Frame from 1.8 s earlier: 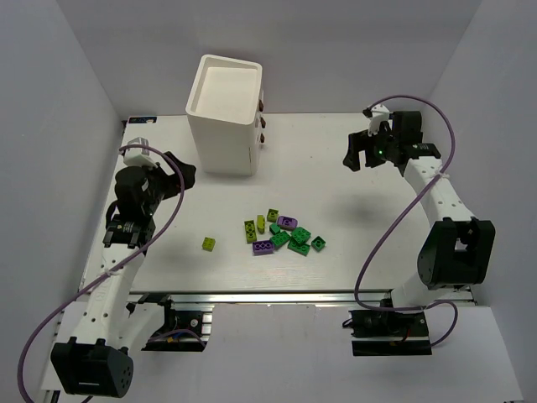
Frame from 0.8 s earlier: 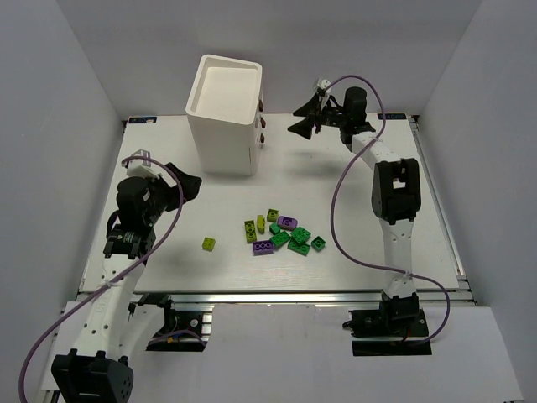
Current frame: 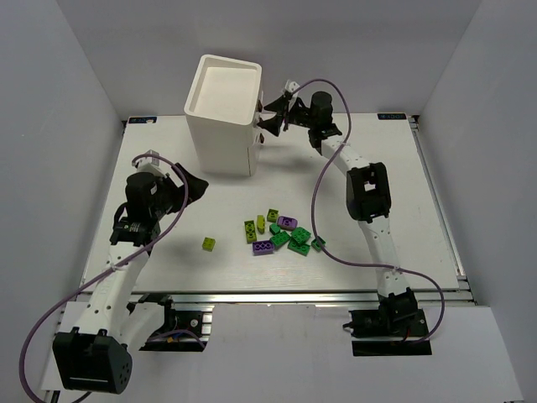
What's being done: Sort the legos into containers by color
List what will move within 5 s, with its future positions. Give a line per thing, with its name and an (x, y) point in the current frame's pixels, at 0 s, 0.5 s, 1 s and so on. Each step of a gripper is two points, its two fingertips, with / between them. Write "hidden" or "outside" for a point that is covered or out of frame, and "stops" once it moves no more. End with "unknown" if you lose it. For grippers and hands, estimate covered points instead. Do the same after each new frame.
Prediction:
white drawer with brown handle: (232, 103) (232, 103) (232, 103) (232, 103) (234, 104) (243, 106) (257, 108) (262, 109) stops
lime square brick: (208, 243) (208, 243) (208, 243) (208, 243) (208, 243) (208, 243) (208, 243) (208, 243) (208, 243) (209, 243) (219, 223)
robot's left gripper: (186, 194)/(206, 183) (189, 192)/(208, 181) (189, 193)/(209, 182) (190, 193)/(210, 182) (190, 193)/(210, 182) (191, 190)/(210, 180) (191, 192)/(210, 182) (190, 204)/(210, 193) (202, 237)/(218, 230) (198, 246)/(220, 243) (210, 236)/(221, 234)
robot's right gripper: (258, 122)/(265, 107) (259, 118)/(266, 105) (258, 112)/(264, 101) (258, 110)/(261, 103) (259, 108)/(259, 108) (279, 108)/(279, 108) (289, 109)/(289, 109) (295, 116)/(302, 107) (316, 136)/(333, 118) (320, 164)/(333, 147) (322, 172)/(331, 157)

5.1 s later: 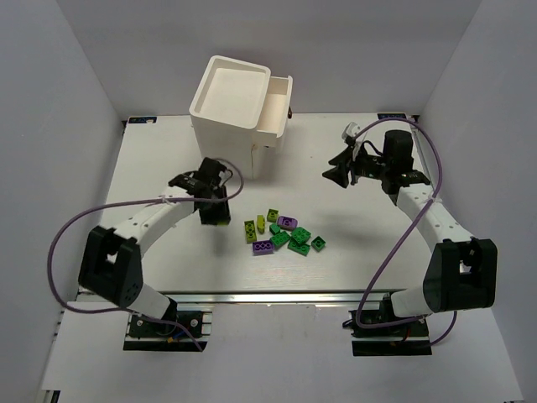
lime square brick: (221, 221) (267, 104) (270, 121) (261, 125) stops
lime square brick: (273, 215) (273, 215) (273, 215) (273, 215) (273, 215) (272, 208) (269, 185) (266, 146) (266, 111) (269, 122) (271, 129)
robot's left gripper: (218, 223)/(228, 221) (261, 109)/(271, 108) (266, 107)/(284, 105) (262, 109)/(263, 109) (203, 181)/(223, 175) (203, 208)/(223, 201) (207, 226)/(227, 221) (220, 234)/(239, 233) (223, 233)/(242, 233) (226, 229)/(245, 229) (235, 223)/(254, 223)
robot's right gripper: (323, 173)/(329, 162) (315, 188)/(318, 182) (306, 193)/(312, 178) (295, 198)/(297, 184) (279, 221)/(280, 203) (273, 221)/(275, 204) (270, 217)/(270, 209) (262, 146)/(265, 136) (261, 112)/(268, 104) (267, 114)/(277, 102) (276, 113)/(290, 99)

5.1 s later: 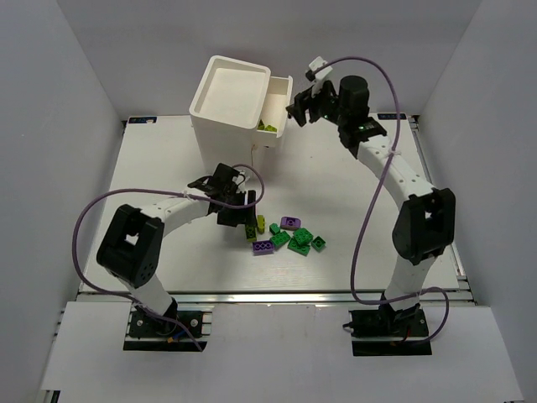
long lime brick: (250, 232) (250, 231) (252, 219) (276, 141) hidden (275, 127) (275, 127) (275, 127) (275, 127) (275, 127) hidden
narrow rounded lime brick: (261, 223) (261, 223) (262, 221) (262, 221) (262, 221) (262, 221) (262, 221) hidden hidden hidden (260, 127)
robot's left gripper: (238, 225)/(256, 225) (244, 233)/(261, 234) (248, 223)/(258, 224) (275, 124)/(286, 126) (269, 115)/(279, 116) (262, 101)/(281, 101) (188, 161)/(209, 155) (178, 200)/(197, 190) (177, 201)/(198, 192) (180, 202)/(200, 193) (186, 203)/(206, 193)
robot's right gripper: (287, 107)/(302, 94) (302, 114)/(318, 102) (311, 137)/(322, 127) (319, 178)/(319, 178) (317, 185)/(317, 185) (295, 223)/(296, 206) (260, 223)/(263, 203) (256, 229)/(262, 209) (260, 225)/(263, 213) (255, 209)/(258, 197) (253, 124)/(262, 111)

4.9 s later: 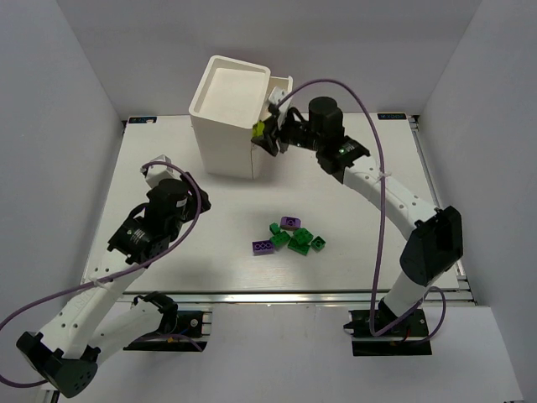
white drawer with brown handle: (263, 109) (263, 109) (263, 109) (263, 109) (263, 109) (261, 109) (247, 106) (240, 105) stops
long lime brick: hidden (275, 127) (275, 127) (275, 127) (275, 127) (274, 127) (261, 124) hidden hidden hidden hidden
narrow rounded lime brick: (258, 129) (269, 113) (263, 123) (261, 123) (261, 123) (261, 123) hidden hidden hidden hidden hidden
robot's left gripper: (185, 203)/(205, 193) (189, 202)/(209, 193) (198, 197)/(218, 189) (208, 171)/(208, 171) (169, 98)/(178, 91) (178, 105)/(192, 92) (185, 101)/(198, 90) (186, 102)/(199, 91) (175, 112)/(189, 98) (151, 128)/(166, 112) (154, 139)/(169, 122)
robot's right gripper: (252, 139)/(260, 125) (264, 115)/(274, 105) (262, 106)/(277, 92) (309, 101)/(309, 101) (303, 122)/(303, 122) (291, 121)/(291, 121) (273, 119)/(273, 119) (266, 117)/(266, 117) (270, 125)/(276, 121) (272, 131)/(286, 116) (265, 141)/(273, 127)

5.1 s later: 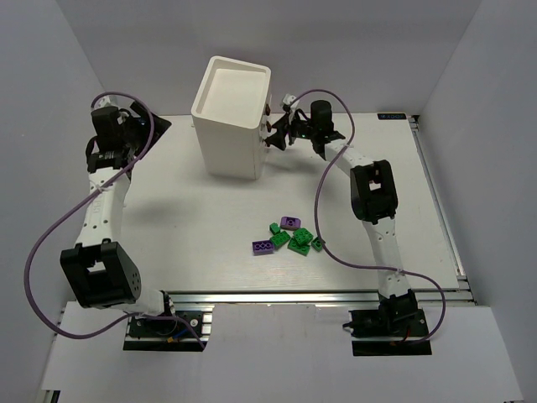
white drawer with brown handle: (243, 123) (244, 124) (245, 124) (247, 125) (248, 126) (247, 126) (245, 125) (250, 126) (263, 129) (272, 130) (272, 130)
robot's left gripper: (154, 140)/(169, 123) (155, 152)/(171, 135) (164, 164)/(180, 149) (181, 171)/(195, 159) (185, 179)/(200, 168) (184, 182)/(199, 171) (185, 183)/(200, 172) (185, 182)/(200, 171) (186, 182)/(200, 171) (197, 187)/(210, 178) (227, 207)/(232, 205)
robot's right gripper: (265, 140)/(272, 127) (266, 133)/(271, 122) (271, 130)/(271, 130) (293, 136)/(293, 136) (280, 136)/(287, 123) (270, 137)/(275, 127) (271, 129)/(271, 129) (276, 129)/(276, 129) (293, 131)/(293, 131) (299, 140)/(309, 127) (314, 176)/(320, 159)

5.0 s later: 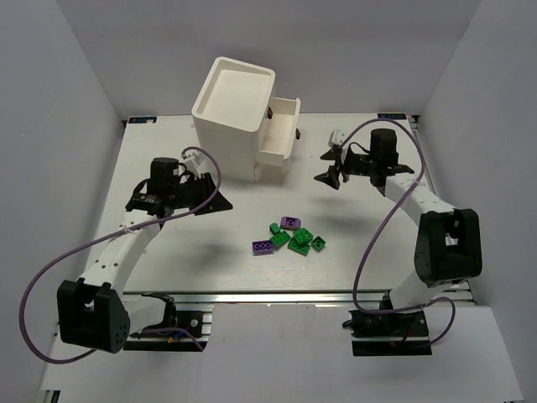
rounded purple brick: (290, 223) (290, 223) (290, 223) (290, 223) (290, 205) (284, 131) (278, 145) (276, 149) stops
robot's left gripper: (227, 207)/(232, 206) (232, 223)/(245, 223) (232, 232)/(246, 232) (232, 235)/(248, 236) (234, 236)/(250, 238) (235, 228)/(252, 230) (242, 227)/(259, 232) (252, 238)/(266, 251) (256, 235)/(265, 247) (261, 229)/(268, 236) (284, 139)/(293, 143)
robot's right gripper: (314, 176)/(320, 159) (301, 222)/(301, 201) (294, 229)/(294, 208) (289, 229)/(289, 212) (290, 219)/(291, 211) (279, 124)/(286, 119) (271, 135)/(284, 129) (292, 124)/(308, 115) (309, 130)/(324, 122) (316, 133)/(332, 124) (330, 155)/(330, 155)

